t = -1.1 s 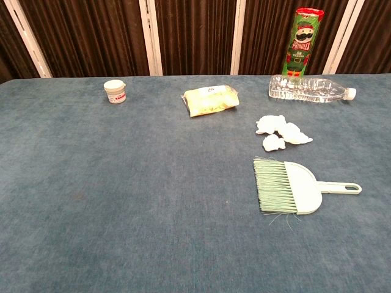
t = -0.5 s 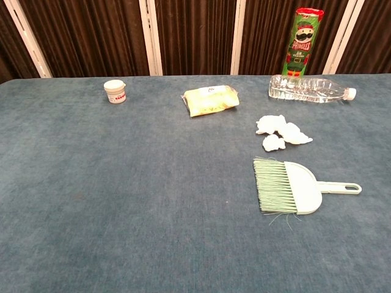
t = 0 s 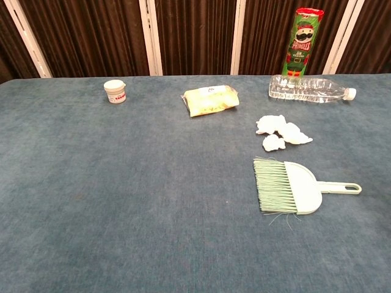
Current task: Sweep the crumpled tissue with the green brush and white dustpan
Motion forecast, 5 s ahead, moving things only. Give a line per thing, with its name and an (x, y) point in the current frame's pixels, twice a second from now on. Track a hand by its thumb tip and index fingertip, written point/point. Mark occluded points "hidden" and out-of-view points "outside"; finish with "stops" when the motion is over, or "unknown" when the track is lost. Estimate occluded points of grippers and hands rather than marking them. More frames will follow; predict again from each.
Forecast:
green hand brush: (294, 187) (294, 187) (294, 187) (294, 187) (296, 186) (289, 173) (276, 140) (263, 125) (281, 120) (318, 110) (321, 81)
wide crumpled white tissue: (271, 124) (271, 124) (271, 124) (271, 124) (271, 124) (271, 124) (271, 124) (271, 124) hidden (280, 121) (279, 126)
pointed crumpled white tissue: (294, 134) (294, 134) (294, 134) (294, 134) (294, 134) (294, 134) hidden (294, 134) (296, 134) (302, 133) (310, 128)
small crumpled white tissue: (274, 143) (274, 143) (274, 143) (274, 143) (274, 143) (274, 143) hidden (274, 143) (277, 143) (285, 143) (286, 145)
robot hand: outside (346, 187)/(327, 151) (341, 190)/(332, 170) (342, 194)/(337, 180) (344, 197)/(342, 185) (339, 168)/(337, 156) (325, 128)/(323, 116) (306, 110)/(304, 100) (323, 108)/(322, 98) (365, 96)/(363, 85) (367, 57)/(365, 46)

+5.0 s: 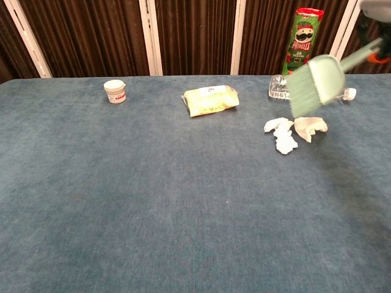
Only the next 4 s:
green hand brush: (321, 81) (270, 98) (283, 125) (335, 104) (369, 76) (349, 103) (283, 161) (281, 181) (287, 189)
wide crumpled white tissue: (279, 126) (279, 126) hidden (299, 120) (316, 129) hidden (320, 131) stops
pointed crumpled white tissue: (310, 128) (311, 128) (311, 128) hidden (341, 131) stops
small crumpled white tissue: (286, 145) (286, 145) (291, 143) (312, 138) (324, 146) stops
robot hand: (367, 57)/(365, 46) (313, 74)/(310, 62) (325, 107)/(324, 98) (378, 93)/(375, 83) outside outside (341, 140)/(337, 128) (333, 166)/(329, 154) (372, 182)/(338, 139)

